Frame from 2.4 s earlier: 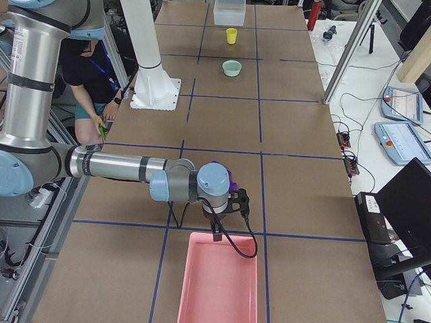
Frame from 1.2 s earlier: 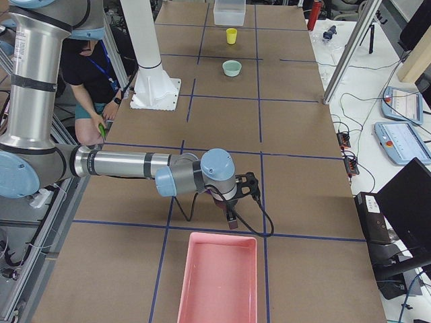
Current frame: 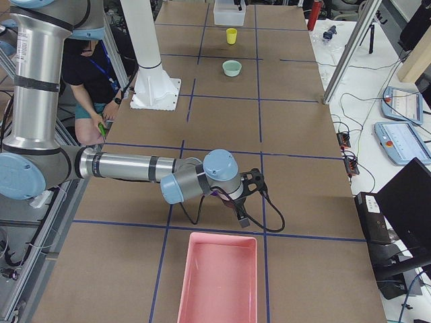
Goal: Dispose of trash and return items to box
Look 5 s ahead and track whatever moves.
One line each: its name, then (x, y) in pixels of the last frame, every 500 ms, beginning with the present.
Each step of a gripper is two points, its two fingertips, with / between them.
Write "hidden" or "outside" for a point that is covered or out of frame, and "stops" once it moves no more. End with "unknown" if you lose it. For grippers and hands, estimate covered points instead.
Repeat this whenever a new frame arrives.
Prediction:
yellow cup: (232, 36) (232, 36) (232, 36) (231, 35) (230, 34) (232, 19) (234, 3) (229, 3) (225, 5) (222, 12) (221, 13)
robot's left gripper: (246, 9)/(240, 14) (240, 24)/(237, 27) (238, 28)/(236, 31) (235, 33)/(235, 34) (234, 31)/(233, 31) (235, 13)/(235, 13) outside outside (228, 6)/(227, 6) (225, 11)/(224, 11) (230, 7)/(225, 10)

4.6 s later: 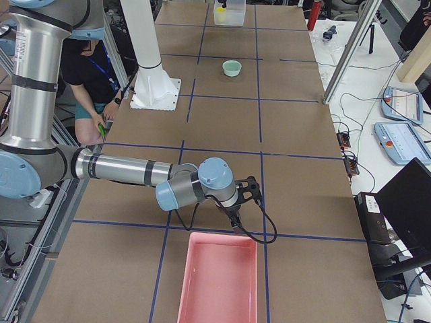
purple cloth: hidden hidden (215, 180) (215, 180) (216, 181) (219, 182) (223, 183) (230, 198) (234, 225) (228, 252) (221, 279)
robot's left gripper: (225, 11)/(224, 12) (233, 5)/(226, 9) (240, 0)/(233, 5) outside/(233, 4) outside/(233, 4) outside/(233, 4) outside/(233, 4) outside/(234, 3) outside/(234, 3) outside/(235, 3) (246, 8)/(240, 12)
robot's right gripper: (233, 206)/(240, 229) (236, 199)/(245, 221) (236, 172)/(244, 191) (224, 163)/(229, 179) (218, 160)/(221, 174) (217, 170)/(218, 174) (223, 172)/(223, 172) (233, 190)/(233, 190) (245, 222)/(246, 223) (226, 248)/(233, 262) (231, 223)/(238, 250)

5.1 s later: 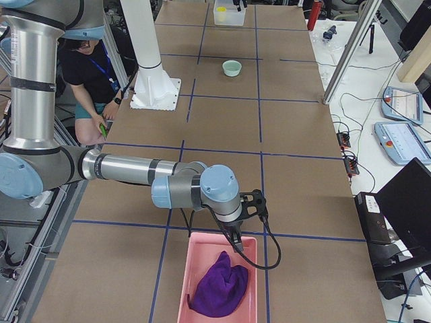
pale green bowl: (232, 68) (232, 68) (232, 68) (232, 68) (233, 61) (235, 53) (236, 39) (237, 18) (237, 1) (236, 1) (235, 4)
robot's left gripper: (245, 13)/(240, 17) (240, 34)/(238, 37) (239, 50)/(239, 53) (232, 61)/(233, 65) (230, 66)/(231, 68) (232, 61)/(232, 62) (244, 34)/(244, 34) (246, 9)/(246, 9) outside outside (242, 1)/(242, 1)

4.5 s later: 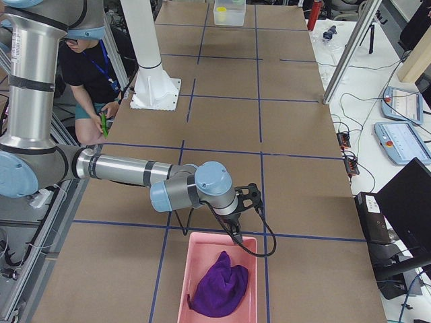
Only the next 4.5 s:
pale green bowl: (236, 1) (235, 4) (234, 6) (233, 9) (232, 14) stops
robot's left gripper: outside (242, 1)/(242, 1) (240, 7)/(239, 7) (244, 2)/(238, 8) outside outside/(236, 0) outside/(227, 1) outside/(229, 1) stops
robot's right gripper: (234, 214)/(240, 239) (234, 214)/(240, 238) (234, 214)/(240, 238) (234, 214)/(240, 238) (234, 213)/(241, 237) (227, 217)/(232, 241) (222, 216)/(224, 241) stops

